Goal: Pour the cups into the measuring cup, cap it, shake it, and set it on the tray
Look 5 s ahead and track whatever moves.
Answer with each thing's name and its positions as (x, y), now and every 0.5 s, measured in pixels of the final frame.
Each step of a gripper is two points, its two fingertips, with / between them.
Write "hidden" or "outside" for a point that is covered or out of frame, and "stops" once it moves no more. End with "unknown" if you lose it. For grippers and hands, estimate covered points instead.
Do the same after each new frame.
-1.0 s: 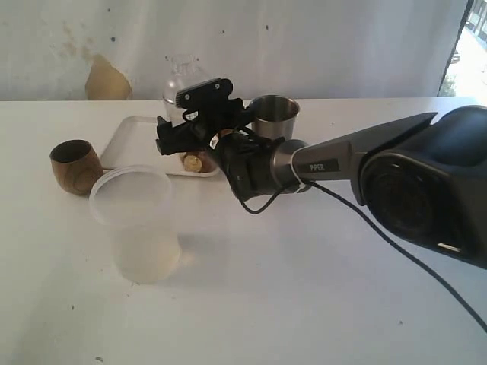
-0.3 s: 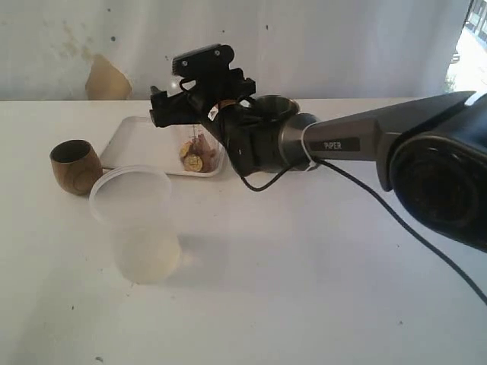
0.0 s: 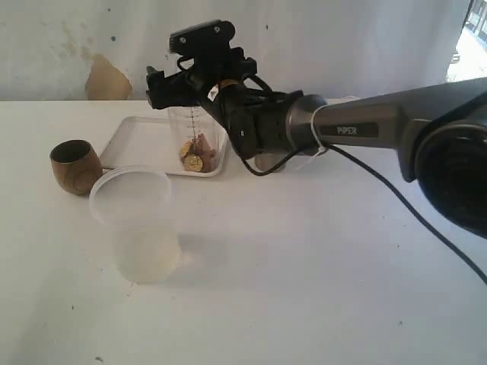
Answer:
robot's right gripper: (151, 72)/(209, 53) (141, 15)/outside outside outside outside outside outside outside outside stops

